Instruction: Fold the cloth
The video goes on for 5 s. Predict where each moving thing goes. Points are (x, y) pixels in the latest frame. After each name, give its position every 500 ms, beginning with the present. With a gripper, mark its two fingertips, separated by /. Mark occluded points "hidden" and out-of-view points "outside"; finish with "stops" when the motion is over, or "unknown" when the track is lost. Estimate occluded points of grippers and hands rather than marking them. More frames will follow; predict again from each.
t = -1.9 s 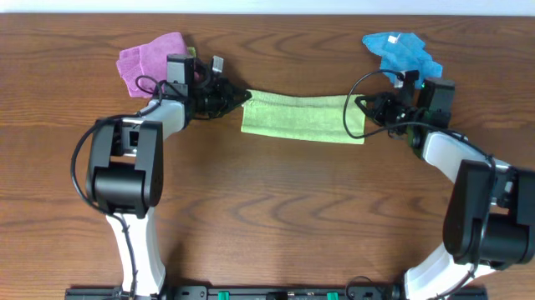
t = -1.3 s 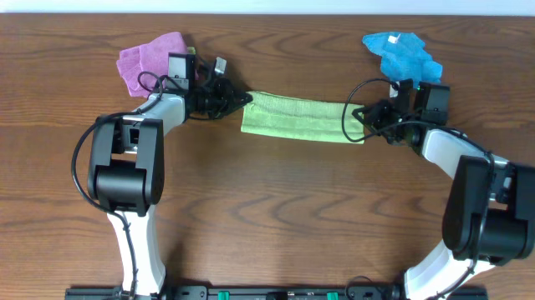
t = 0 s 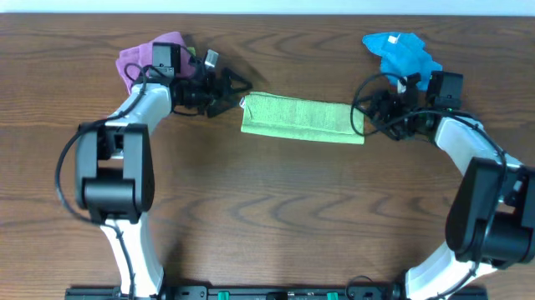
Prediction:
robot's left gripper: (237, 104)/(252, 89) (261, 112)/(262, 112) (264, 104)/(264, 104) (277, 90)/(277, 90) (277, 106)/(277, 106) (260, 111)/(260, 111) stops
robot's right gripper: (355, 106)/(370, 121) (380, 125)/(380, 125) (379, 135)/(379, 135) (378, 135)/(378, 135) (373, 129)/(373, 129) (370, 129)/(370, 129) (369, 125)/(369, 125) (370, 131)/(386, 138) (381, 142)/(400, 160) (353, 131)/(367, 145) (347, 127)/(361, 138)

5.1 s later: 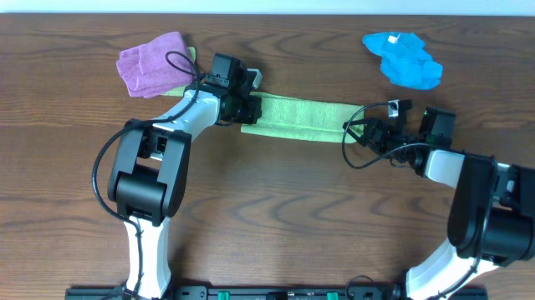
green cloth: (303, 118) (303, 119) (302, 119) (301, 117) (298, 116) (292, 115) (285, 114) (279, 114) (277, 114) stops
robot's right gripper: (345, 126)/(360, 136) (340, 116)/(354, 125) (344, 126)/(347, 128) (344, 123)/(344, 123) (340, 110)/(340, 110) (319, 107)/(319, 107) (298, 106)/(298, 106) (280, 111)/(280, 111) (272, 113)/(272, 113) stops

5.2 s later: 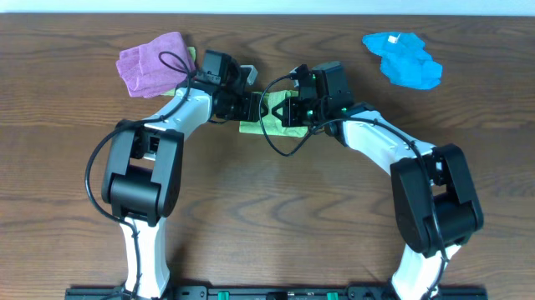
robot's left gripper: (251, 110)/(267, 111) (245, 101)/(271, 104) (229, 85)/(256, 86) (211, 81)/(236, 79) (211, 78)/(237, 77) (211, 78)/(237, 77) (205, 74)/(230, 72) (201, 70)/(226, 69) (202, 71)/(227, 69) (219, 84)/(243, 85) (235, 89)/(259, 92)
robot's right gripper: (273, 111)/(273, 111) (275, 111)/(275, 111) (276, 110)/(276, 110) (274, 105)/(274, 105) (261, 105)/(261, 105) (252, 109)/(270, 110) (244, 108)/(271, 108) (238, 90)/(265, 91) (238, 84)/(262, 85) (264, 90)/(294, 91) (288, 93)/(319, 96)

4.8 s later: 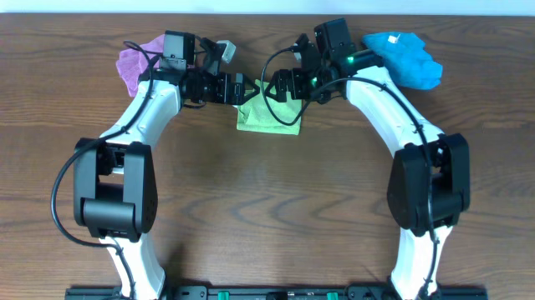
robot's left gripper: (234, 87)/(259, 90) (240, 87)/(263, 91) (237, 96)/(262, 101) (227, 106)/(253, 108) (225, 106)/(250, 109) (225, 107)/(249, 112) (228, 90)/(252, 92) (229, 95)/(252, 89) (231, 105)/(253, 96) (238, 113)/(257, 102) (247, 113)/(268, 106)
robot's right gripper: (269, 93)/(299, 93) (327, 83)/(362, 85) (352, 94)/(392, 94) (386, 122)/(429, 124) (378, 167)/(421, 170) (372, 169)/(412, 172) (368, 170)/(408, 172) stops

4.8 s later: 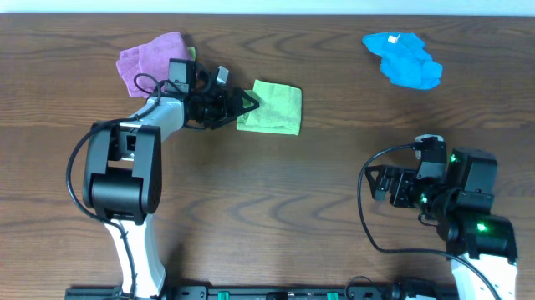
green cloth: (270, 108) (278, 107) (278, 97) (278, 88) (250, 64) (220, 56) (191, 53) (173, 49) (171, 45) (165, 43) (155, 46)
robot's left gripper: (239, 115)/(259, 105) (256, 113)/(263, 111) (258, 107)/(259, 107) (264, 87)/(264, 87) (241, 58)/(241, 58) (210, 39)/(210, 39) (178, 46)/(179, 46) (156, 47)/(157, 47) (160, 40)/(161, 40) (147, 41)/(147, 40) (146, 52)/(147, 52)
robot's right gripper: (366, 170)/(404, 173) (366, 169)/(404, 173) (366, 169)/(404, 173) (366, 169)/(404, 172) (367, 162)/(405, 165) (366, 159)/(403, 163) stops

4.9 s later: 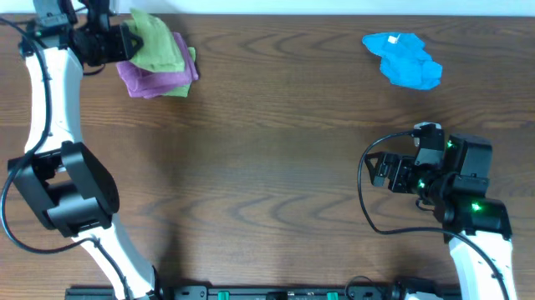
green cloth: (155, 44) (154, 52) (153, 61) (152, 66) stops
robot's left gripper: (142, 45)/(143, 45) (148, 65)/(148, 64) (118, 61)/(151, 56) (85, 45)/(122, 37) (76, 54)/(109, 46) (80, 114)/(121, 109) (93, 153)/(140, 147) (94, 154)/(139, 145) (105, 169)/(147, 158) (68, 159)/(117, 144) (11, 118)/(72, 101)
robot's right gripper: (366, 157)/(403, 161) (363, 158)/(399, 162) (361, 160)/(396, 164) (362, 158)/(397, 161) (367, 158)/(404, 163) (418, 158)/(471, 170) (436, 163)/(495, 177) (439, 166)/(498, 182) (431, 187)/(488, 202) (429, 192)/(486, 207) (430, 192)/(487, 207)

